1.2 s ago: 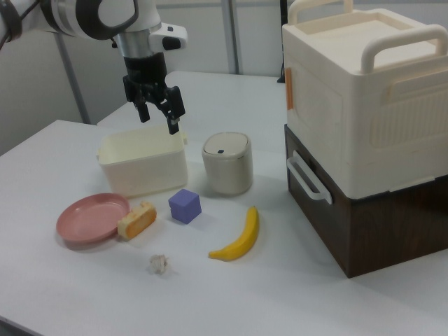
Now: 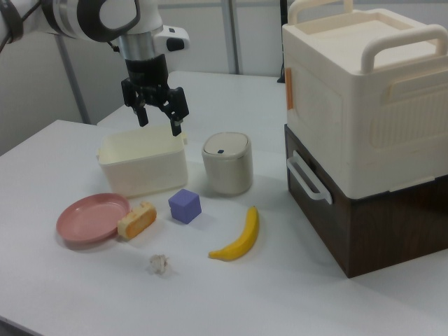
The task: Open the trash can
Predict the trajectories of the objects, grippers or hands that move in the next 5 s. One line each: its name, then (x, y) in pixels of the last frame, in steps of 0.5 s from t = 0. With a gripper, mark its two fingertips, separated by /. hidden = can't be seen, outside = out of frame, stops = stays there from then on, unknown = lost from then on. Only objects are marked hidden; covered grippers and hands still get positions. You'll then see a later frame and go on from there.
gripper: (176, 133)/(146, 125) (177, 133)/(147, 124) (177, 133)/(147, 125) (177, 133)/(147, 125) (176, 133)/(152, 126) (182, 133)/(181, 133) (212, 140)/(212, 140) (219, 142)/(219, 142) (225, 144)/(225, 144) (227, 150)/(227, 150) (226, 151)/(225, 151)

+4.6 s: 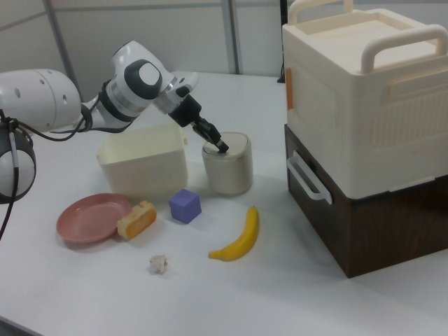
small beige trash can: (227, 164) (228, 163) (228, 163) (229, 163) (229, 158) (229, 152) stops
gripper: (227, 150)/(226, 150) (226, 151)/(226, 151) (228, 151)/(228, 151) (228, 145)/(228, 145) (236, 128)/(236, 128) (226, 128)/(226, 128) (190, 136)/(190, 136) (180, 133)/(176, 132) (190, 127)/(160, 120) (188, 125)/(156, 117) (178, 133)/(148, 124)

